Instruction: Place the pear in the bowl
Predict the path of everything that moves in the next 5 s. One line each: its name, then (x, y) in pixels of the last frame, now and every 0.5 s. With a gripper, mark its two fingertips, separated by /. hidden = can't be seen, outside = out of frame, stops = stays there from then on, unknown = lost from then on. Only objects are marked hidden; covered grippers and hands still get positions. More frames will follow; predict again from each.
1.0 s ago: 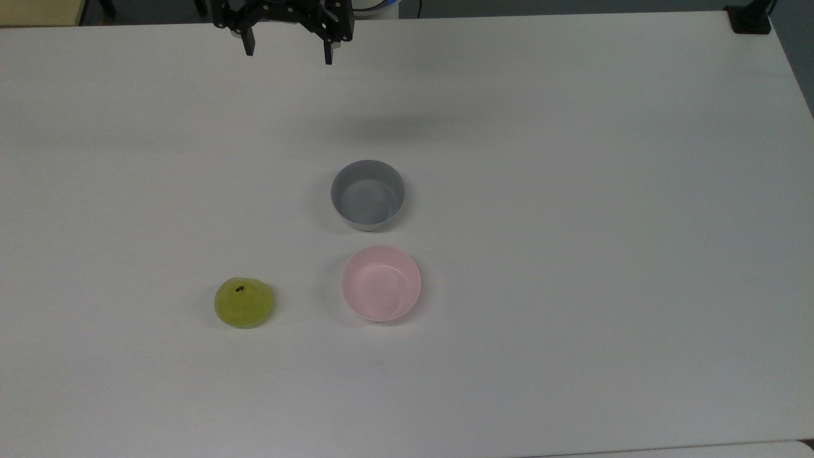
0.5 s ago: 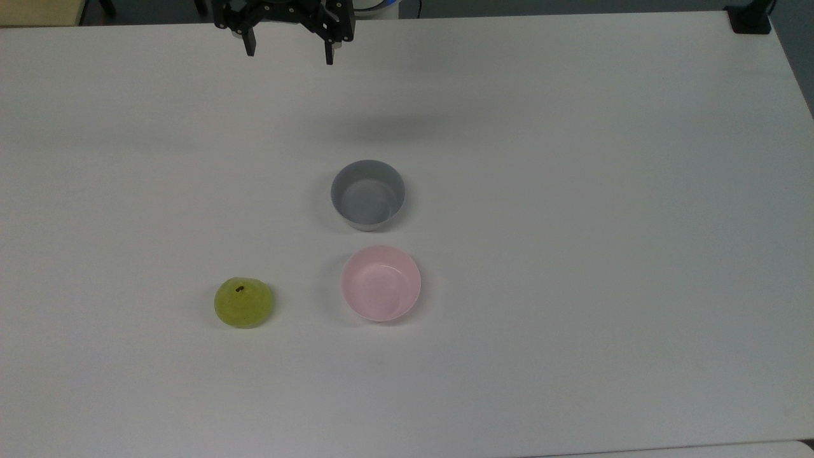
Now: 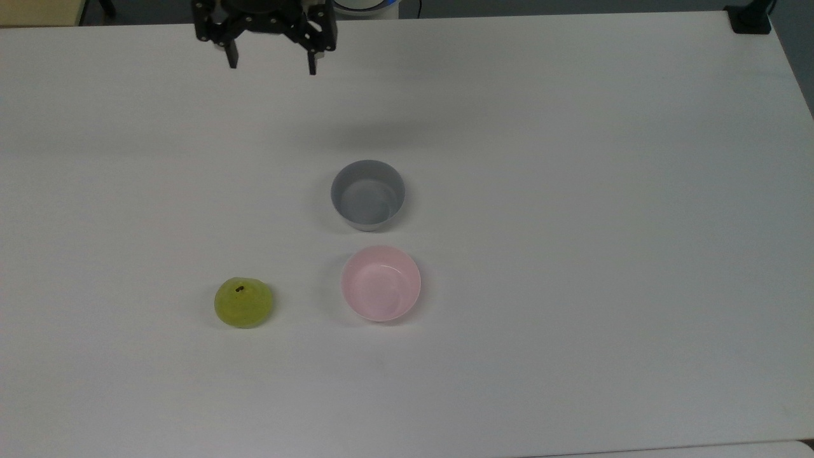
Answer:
green pear: (244, 303) (244, 303) (244, 303) (244, 303) (240, 305) (239, 306) (239, 306) (221, 286) (283, 271) (358, 270) (378, 274)
black two-finger gripper: (233, 67)/(313, 74) (197, 140)/(273, 148) (185, 220)/(255, 231) (191, 265)/(257, 275) (200, 289)/(263, 301) (203, 300)/(262, 312) (209, 303)/(262, 313) (189, 284)/(247, 295) (250, 267)/(309, 280) (328, 270)/(384, 279) (349, 274)/(404, 282)

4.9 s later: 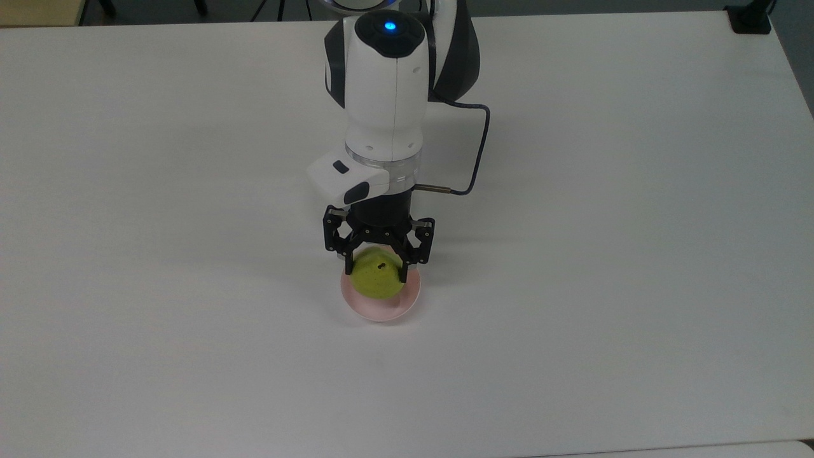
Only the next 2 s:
black two-finger gripper: (348, 274)/(403, 281) (352, 277)/(407, 285) (345, 275)/(412, 284) (333, 224)/(406, 236) (323, 120)/(401, 127)

